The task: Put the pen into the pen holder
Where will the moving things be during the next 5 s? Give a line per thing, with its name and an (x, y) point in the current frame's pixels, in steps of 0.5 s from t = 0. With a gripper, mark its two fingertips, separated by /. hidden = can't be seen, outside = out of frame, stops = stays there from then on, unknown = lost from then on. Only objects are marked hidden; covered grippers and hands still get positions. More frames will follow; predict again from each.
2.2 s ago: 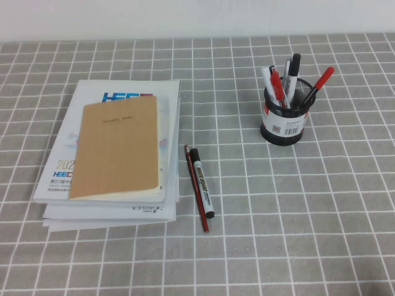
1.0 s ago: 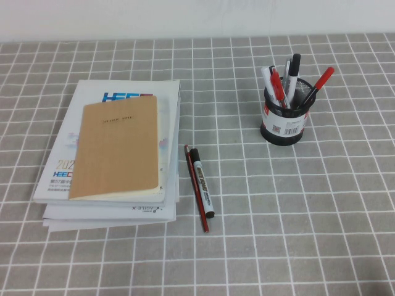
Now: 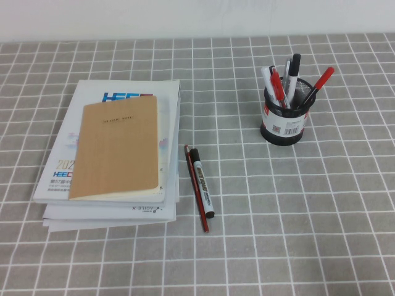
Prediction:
white marker pen with black cap: (202, 183) (202, 183) (202, 183) (202, 183) (202, 183) (202, 183) (203, 183) (204, 183) (207, 181) (213, 152) (257, 37)
red and black pencil: (197, 189) (197, 189) (197, 189) (197, 189) (197, 189) (197, 189) (197, 189) (196, 189) (184, 192) stops
robot's right gripper: outside outside (342, 180)/(342, 180) (266, 170)/(266, 170) (204, 167)/(220, 160) (203, 183)/(216, 177) (204, 184)/(214, 179) (199, 190)/(211, 185) (205, 187)/(210, 185) (211, 156)/(217, 154) (252, 56)/(258, 55)

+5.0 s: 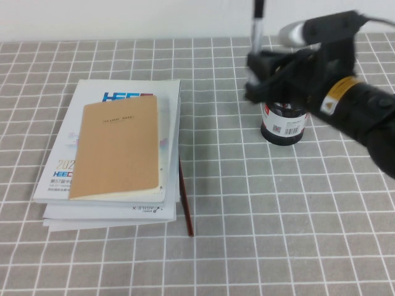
white marker pen with black cap: (257, 37) (291, 37) (288, 70) (284, 97) (280, 100) (275, 99) stops
robot's right gripper: (252, 56)/(258, 55) (287, 44)/(292, 42) (290, 71)/(296, 69) (294, 65)/(304, 62) (388, 62)/(388, 62) outside outside outside outside outside outside

